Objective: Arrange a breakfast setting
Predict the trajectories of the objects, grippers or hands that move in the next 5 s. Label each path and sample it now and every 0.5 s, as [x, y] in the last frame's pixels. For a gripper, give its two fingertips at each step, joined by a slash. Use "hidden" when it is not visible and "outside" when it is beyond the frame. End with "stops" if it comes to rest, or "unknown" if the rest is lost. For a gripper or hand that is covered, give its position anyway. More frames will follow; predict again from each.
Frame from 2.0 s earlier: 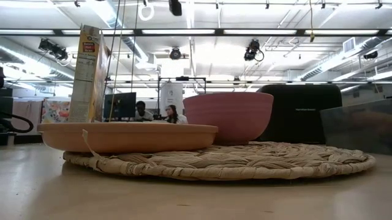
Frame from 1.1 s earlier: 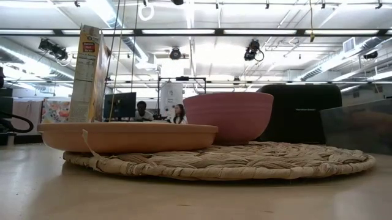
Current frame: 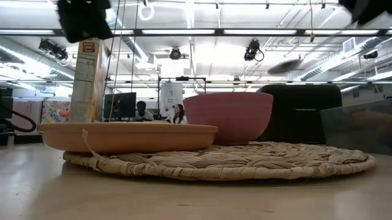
metal spoon with dark handle: [314, 52] [309, 109] [304, 123] [303, 128] [306, 137] [307, 143] stops
red apple: [370, 126] [370, 126] [370, 126] [370, 126] [370, 126] [370, 126] [370, 126] [370, 126] [370, 126] [362, 115] [348, 95]
robot's left gripper: [109, 37]/[105, 6] [84, 26]/outside [93, 10]/outside [83, 1]/outside [81, 0]/outside outside outside outside outside outside outside
robot's right gripper: [357, 26]/[358, 26] [337, 99]/[337, 100] [326, 115]/[326, 116] [319, 128]/[324, 130] [322, 129]/[334, 134] [323, 89]/[335, 95] [354, 57]/[361, 59] [365, 109]/[370, 107] [379, 124]/[377, 125] [362, 133]/[363, 135] [342, 136]/[344, 137]

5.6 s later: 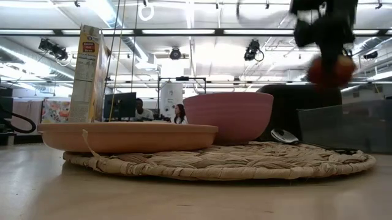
red apple: [331, 72] hidden hidden [197, 1] [195, 2] [189, 7] [173, 43] [163, 88] [165, 110] [162, 113] [160, 115]
robot's left gripper: outside outside outside outside outside outside [174, 22]/[174, 21] [165, 68]/[165, 67] [170, 93]/[170, 92] [170, 97]/[171, 96] [164, 98]/[166, 95]
robot's right gripper: [325, 71]/[330, 83] outside outside outside/[189, 2] outside/[189, 9] outside outside outside outside outside outside

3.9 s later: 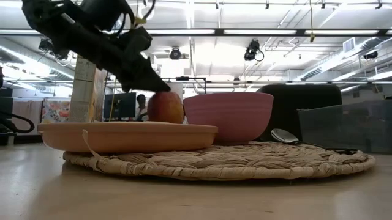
red apple: [165, 110] [163, 112] [160, 114] stops
robot's left gripper: [169, 89]/[170, 89] [170, 97]/[171, 97] [164, 98]/[167, 96] [165, 89]/[169, 86] [157, 16]/[157, 3] outside outside stops

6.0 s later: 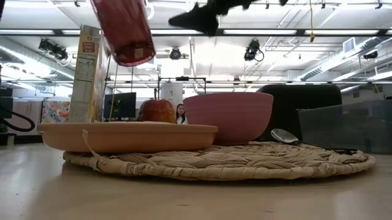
translucent pink cup: [123, 26] [140, 25] [160, 28] [187, 47] [214, 67] [231, 81] [232, 84] [233, 92] [234, 99] [234, 101] [234, 104]
robot's left gripper: outside outside outside outside outside [186, 40]/[194, 27] [202, 93]/[206, 83] [221, 99]/[224, 91] [224, 98]/[225, 92] [222, 102]/[223, 96] [218, 102]/[220, 98]
robot's right gripper: outside/[171, 22] [143, 8]/[147, 36] [146, 18]/[149, 39] [156, 14]/[161, 33] [220, 72]/[229, 78] [224, 95]/[233, 99] [226, 101]/[234, 105] [229, 109]/[236, 110] [229, 119]/[236, 118] [228, 121]/[237, 121] [233, 127]/[241, 126]

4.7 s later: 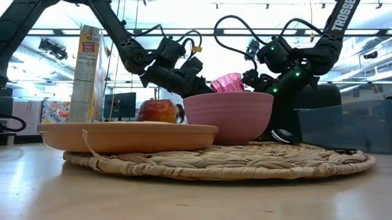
robot's left gripper: [221, 99]/[222, 95] [218, 102]/[220, 98] [215, 97]/[216, 92] [191, 77]/[193, 67] [178, 8]/[178, 2] outside outside outside outside outside outside
robot's right gripper: [229, 121]/[238, 121] [233, 124]/[240, 123] [243, 119]/[249, 117] [266, 96]/[270, 101] [277, 30]/[270, 53] [230, 17]/[229, 36] [181, 36]/[189, 46] [317, 47]/[320, 62] [276, 40]/[288, 50] [244, 34]/[256, 40] [321, 57]/[324, 69]

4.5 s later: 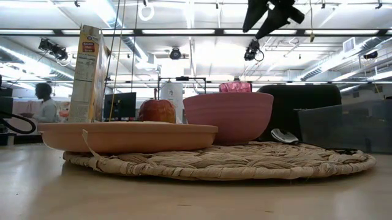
robot's left gripper: outside outside outside outside outside outside [132, 3]/[131, 2] [131, 42]/[131, 41] [114, 49]/[114, 48] [97, 47]/[96, 46] [94, 46]/[92, 45]
robot's right gripper: [244, 34]/[256, 40] [321, 57]/[324, 69] [293, 74]/[294, 82] [267, 84]/[261, 77] [303, 81]/[295, 85] [314, 58]/[307, 62] [293, 34]/[289, 38] [295, 27]/[291, 30] [310, 29]/[306, 32] [315, 25]/[311, 28] [314, 39]/[310, 42]

